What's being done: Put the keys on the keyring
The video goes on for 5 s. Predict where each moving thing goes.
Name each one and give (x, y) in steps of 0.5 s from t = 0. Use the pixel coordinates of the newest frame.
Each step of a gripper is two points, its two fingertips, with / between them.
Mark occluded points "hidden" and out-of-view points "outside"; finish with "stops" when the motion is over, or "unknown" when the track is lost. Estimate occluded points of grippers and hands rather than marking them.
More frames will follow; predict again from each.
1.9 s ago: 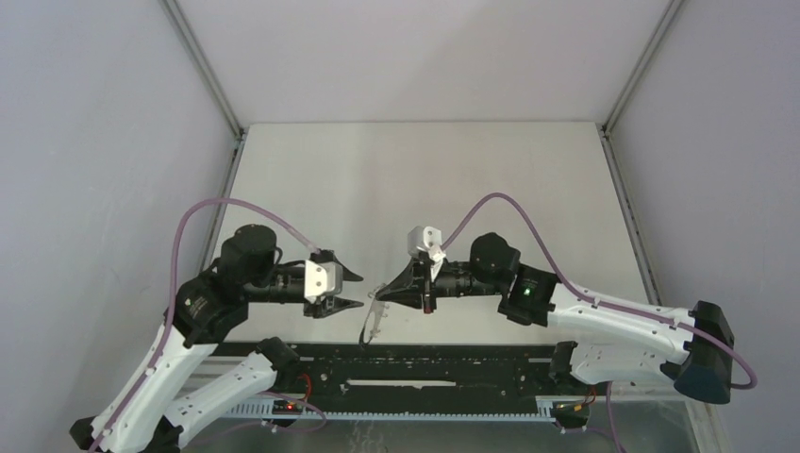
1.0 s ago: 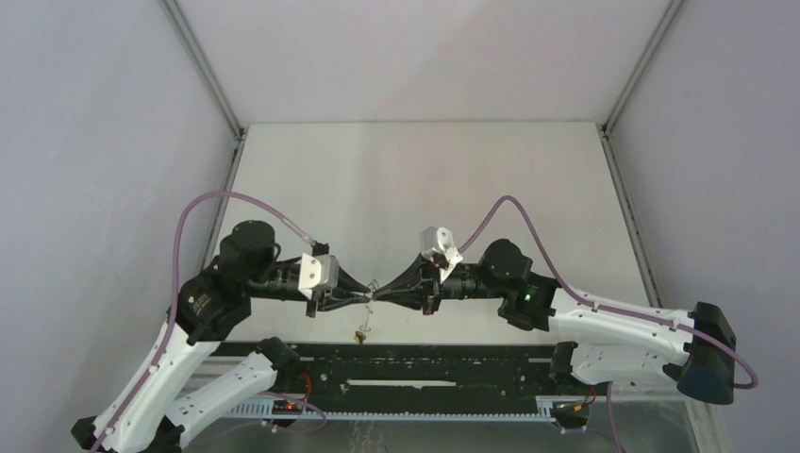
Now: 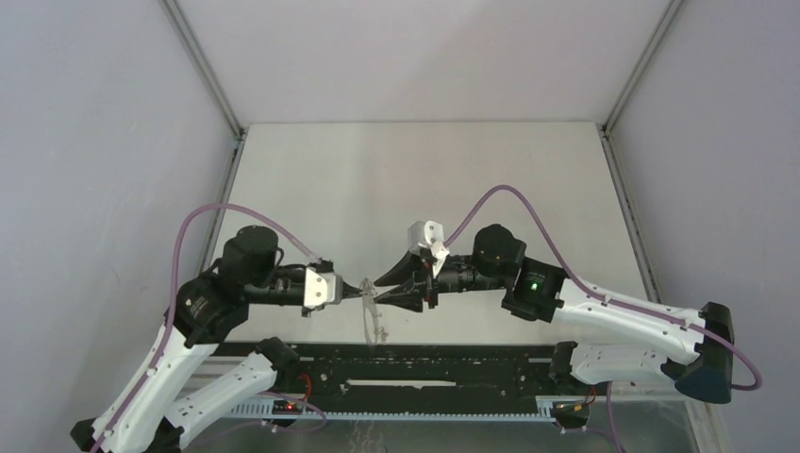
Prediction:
robot's right gripper: (374, 298)/(374, 284) (372, 300)/(372, 286) (363, 293)/(363, 283) (363, 293)/(363, 291) (363, 290)/(363, 290) (370, 289)/(370, 289) (370, 292)/(370, 292) (368, 297)/(368, 297) (366, 300)/(366, 300) (368, 306)/(368, 294) (365, 295)/(366, 279)

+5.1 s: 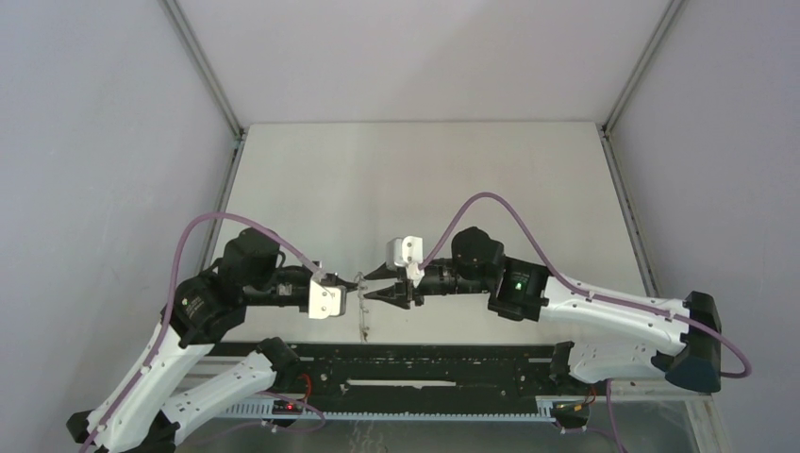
large metal keyring with yellow tag: (362, 308) (365, 304) (367, 308) (369, 311) (369, 315) (369, 316) (367, 312) (373, 312) stops
robot's left gripper: (358, 287)/(358, 287) (359, 286)/(359, 286) (359, 285)/(359, 285) (359, 282)/(358, 301) (366, 289)/(365, 305) (368, 297)/(368, 301) (369, 300)/(369, 300) (362, 298)/(362, 298) (368, 289)/(368, 289) (370, 294)/(370, 294) (373, 300)/(373, 300)
robot's right gripper: (364, 295)/(364, 280) (359, 291)/(359, 280) (358, 287)/(358, 287) (369, 291)/(369, 291) (369, 296)/(369, 296) (367, 296)/(367, 296) (367, 296)/(367, 296) (389, 293)/(389, 277) (412, 283)/(416, 269) (426, 277)/(436, 266) (425, 283)/(436, 274)

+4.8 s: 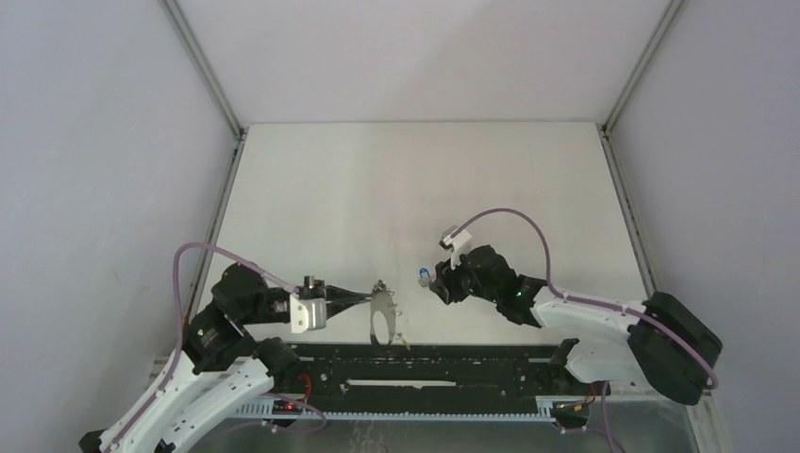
robot's right gripper: (430, 286)/(441, 277) (417, 279)/(427, 271) (418, 280)/(426, 275) (423, 279)/(428, 277) (434, 271)/(434, 271) (422, 265)/(423, 264) (425, 271)/(444, 266) (427, 267)/(435, 265) (435, 266)/(435, 266) (432, 269)/(445, 266) (431, 272)/(440, 272)

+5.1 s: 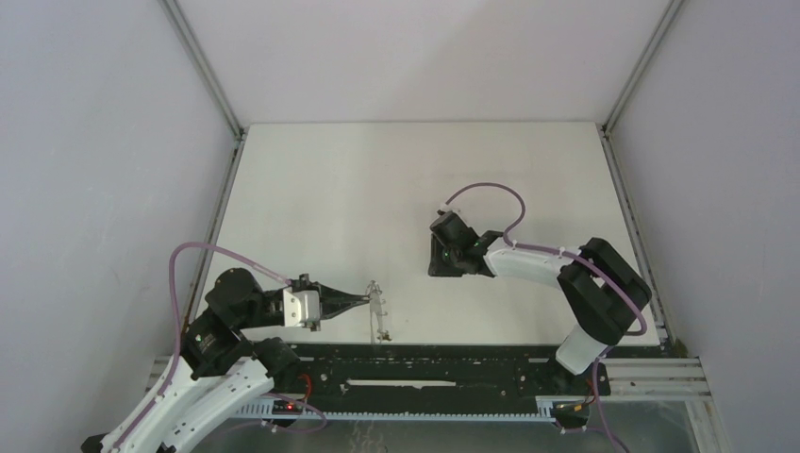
blue-headed key: hidden hidden (440, 265) (439, 265) (438, 263) (435, 263) (427, 263) (421, 263) hidden hidden hidden
robot's right gripper: (431, 271)/(440, 271) (434, 268)/(440, 268) (437, 263)/(441, 263) (437, 257)/(441, 257) (439, 259)/(444, 260) (439, 256)/(439, 256) (432, 248)/(432, 248) (423, 270)/(430, 264) (417, 269)/(426, 257) (421, 268)/(424, 263) (427, 259)/(427, 259)

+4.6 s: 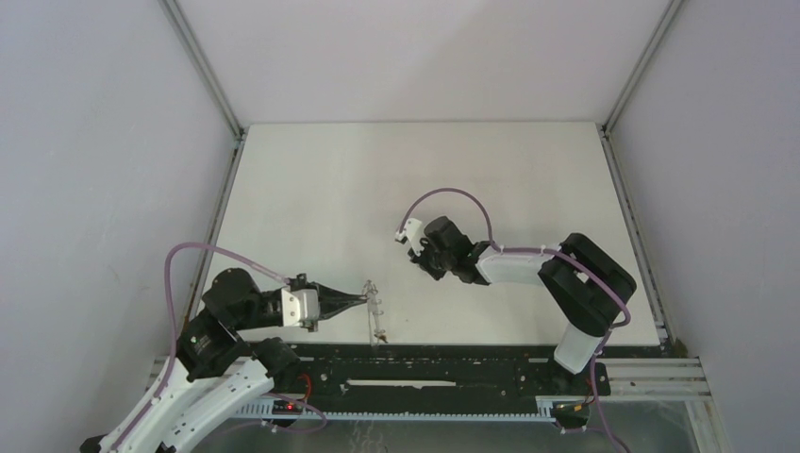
large metal keyring with yellow tag: (374, 313) (374, 313) (374, 313) (374, 313) (374, 314) (374, 314) (377, 316) (380, 327) (381, 331) (384, 330) (388, 332)
blue-headed key: hidden hidden hidden hidden (431, 267) (427, 276) (423, 287) (412, 285) (404, 293) (401, 307) (399, 313)
robot's left gripper: (368, 298)/(368, 298) (368, 298)/(368, 298) (368, 298)/(368, 298) (367, 298)/(367, 298) (367, 300)/(367, 300) (367, 300)/(367, 300) (370, 303)/(370, 303) (375, 311)/(375, 311) (379, 314)/(379, 314) (381, 311)/(381, 311) (386, 313)/(386, 313)
robot's right gripper: (423, 265)/(424, 264) (425, 259)/(425, 259) (419, 259)/(428, 249) (423, 258)/(428, 252) (425, 256)/(425, 256) (424, 269)/(424, 269) (423, 275)/(423, 275) (417, 272)/(417, 272) (405, 292)/(405, 292) (401, 304)/(401, 304) (400, 303)/(400, 303)

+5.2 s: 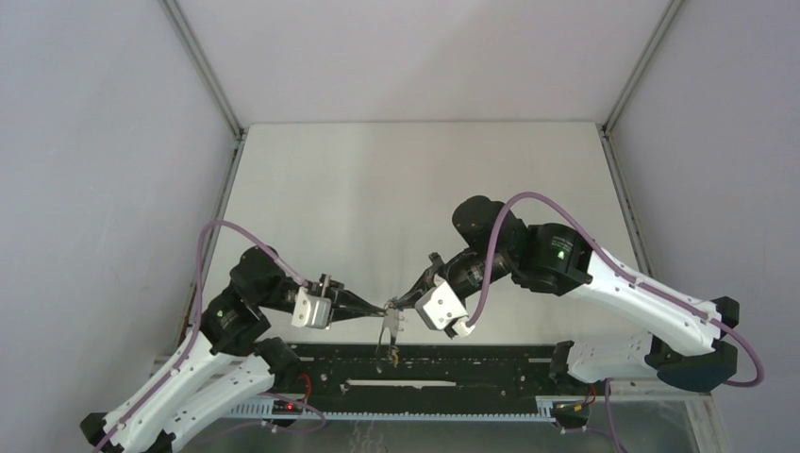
robot's right gripper: (397, 305)/(397, 305) (392, 310)/(392, 310) (392, 314)/(392, 314) (391, 314)/(391, 314) (389, 313)/(389, 313) (385, 315)/(385, 315) (383, 315)/(383, 315) (380, 316)/(380, 316) (372, 314)/(372, 314) (368, 309)/(368, 309) (368, 305)/(364, 298)

